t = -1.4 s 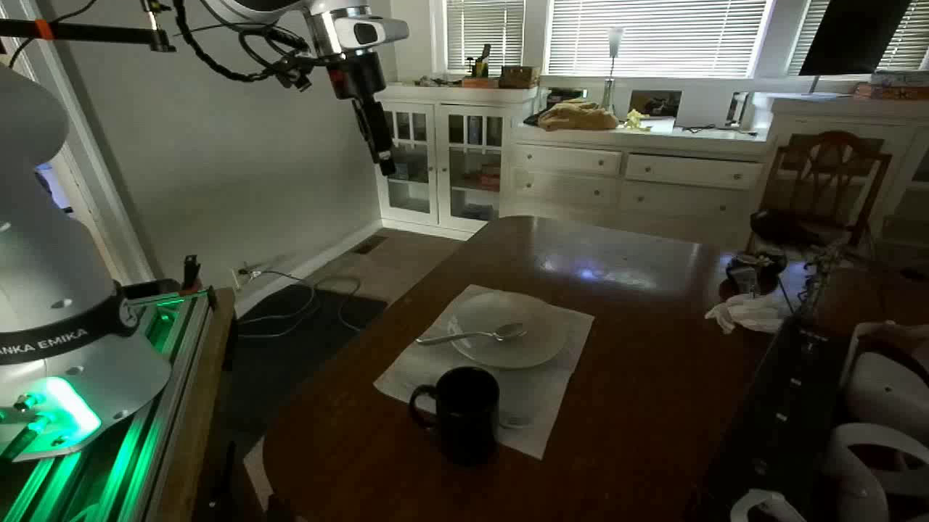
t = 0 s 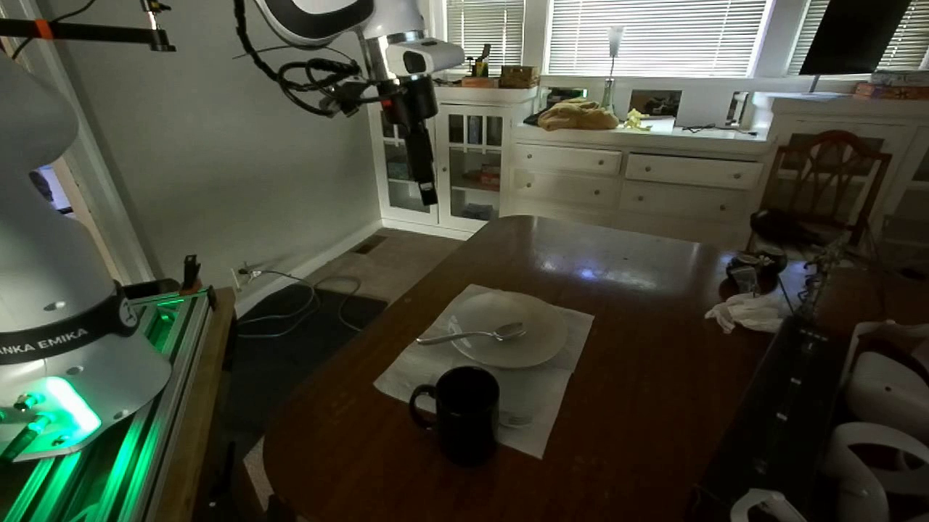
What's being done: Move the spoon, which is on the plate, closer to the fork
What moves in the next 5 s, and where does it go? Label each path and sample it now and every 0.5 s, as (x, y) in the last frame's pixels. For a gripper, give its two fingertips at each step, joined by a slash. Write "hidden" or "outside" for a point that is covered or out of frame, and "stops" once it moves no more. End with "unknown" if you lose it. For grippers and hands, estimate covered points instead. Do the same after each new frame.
silver spoon: (476, 335) (476, 335) (476, 335) (476, 335) (476, 335) (476, 335) (476, 334) (476, 334) (478, 331) (482, 326) (477, 355)
gripper: (432, 204)/(429, 186) (466, 245)/(461, 223) (482, 293)/(473, 271) (466, 306)/(456, 282) (463, 324)/(451, 298) (468, 345)/(454, 317) (475, 347)/(461, 323) (476, 346)/(465, 329) (475, 338)/(473, 334) (482, 329)/(481, 325) (474, 362)/(475, 356)

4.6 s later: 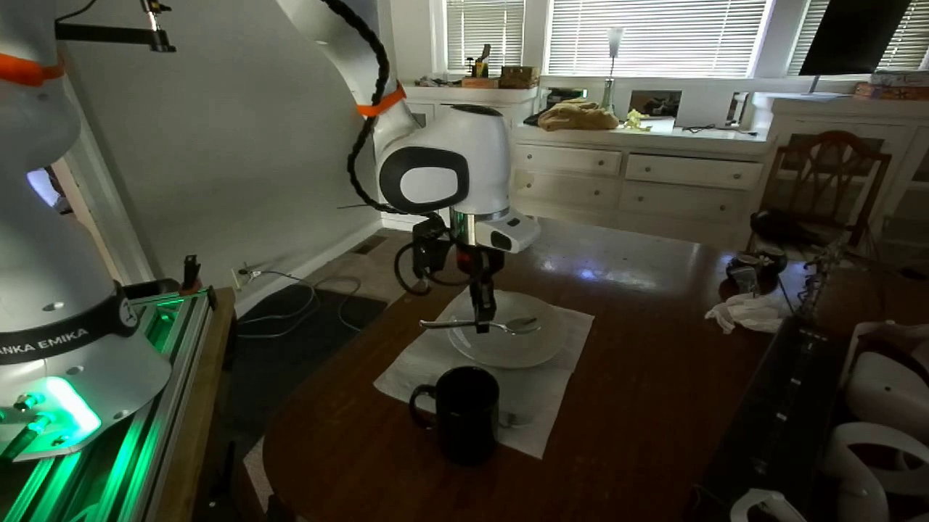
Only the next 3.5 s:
silver spoon: (483, 325) (476, 360) (476, 373) (478, 377) stops
gripper: (483, 332)/(482, 327) (472, 367)/(473, 361) (471, 377)/(474, 371) (475, 382)/(478, 377) (475, 391)/(477, 385) (476, 396)/(484, 372) (475, 362)/(487, 325) (442, 308)/(459, 275)

